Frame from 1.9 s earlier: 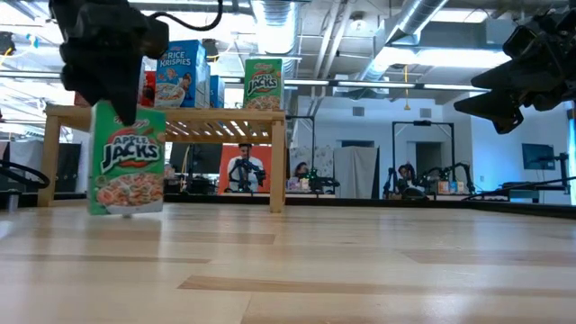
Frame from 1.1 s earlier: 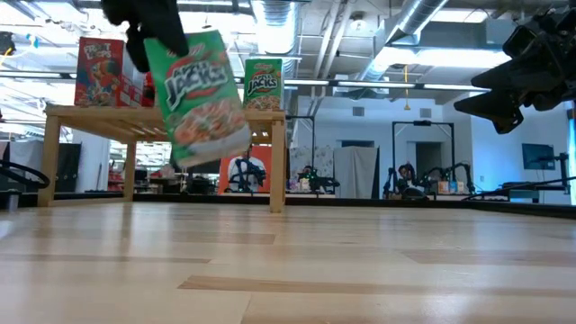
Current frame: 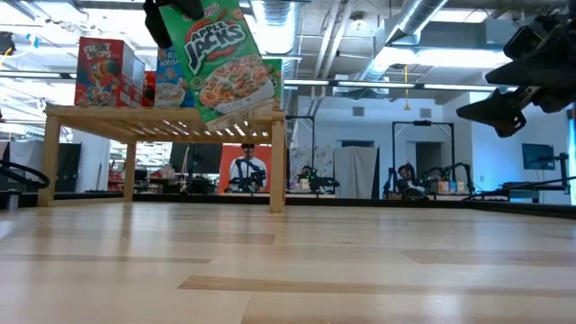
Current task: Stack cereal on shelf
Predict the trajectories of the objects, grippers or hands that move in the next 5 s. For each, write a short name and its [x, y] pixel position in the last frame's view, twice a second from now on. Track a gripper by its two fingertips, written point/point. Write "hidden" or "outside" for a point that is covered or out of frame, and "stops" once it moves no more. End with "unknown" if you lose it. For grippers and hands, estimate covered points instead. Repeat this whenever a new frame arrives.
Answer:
green Apple Jacks cereal box: [219, 60] [239, 40] [261, 4] [249, 4] [240, 10] [238, 12] [235, 14] [237, 13] [247, 7] [255, 3] [259, 2]
robot's left gripper: [209, 37]/[203, 15] [223, 20]/outside outside outside outside outside outside outside outside outside outside
robot's right gripper: [483, 79]/[456, 114] [477, 72]/[455, 115] outside/[442, 42] outside/[425, 8] outside/[379, 32] outside/[324, 19] outside/[283, 2] outside/[252, 1] outside/[254, 12] outside/[254, 10] outside/[254, 6]

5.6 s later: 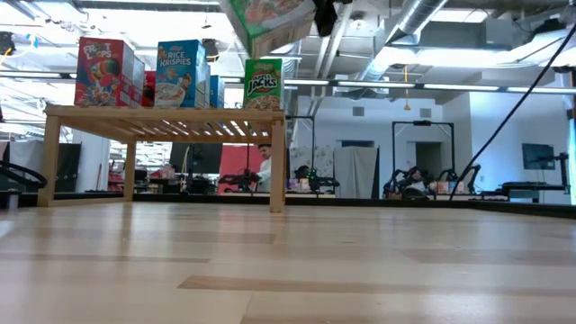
green Apple Jacks cereal box: [264, 0] hidden [318, 1] [293, 20] [266, 46] [254, 67] [256, 74] stops
robot's right gripper: outside outside outside [299, 18]/[304, 31] [268, 36]/[274, 47] [254, 63]/[262, 71] [255, 69]/[263, 78] [255, 71]/[264, 80] [254, 78]/[265, 87] [251, 81]/[263, 90] [263, 78]/[274, 87]

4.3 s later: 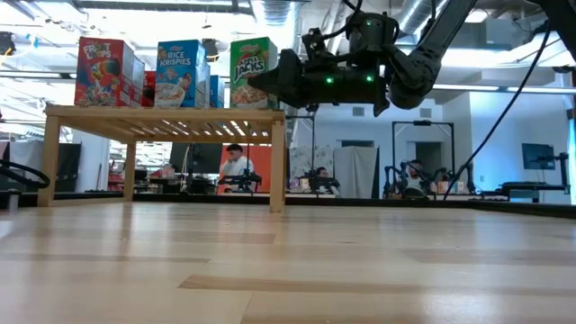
robot's left gripper: outside outside outside outside outside outside outside [144, 34]/outside [128, 46]/[87, 9] [115, 71]/[67, 39] [126, 56]/[85, 33]
robot's right gripper: [251, 79]/[262, 89] [257, 84]/[269, 92] [273, 82]/[284, 90] [270, 79]/[282, 88] [271, 82]/[283, 90] [292, 55]/[301, 68] [347, 22]/[348, 43] [406, 13]/[396, 39] [450, 15]/[430, 46] [477, 29]/[451, 58] [482, 53]/[457, 83]

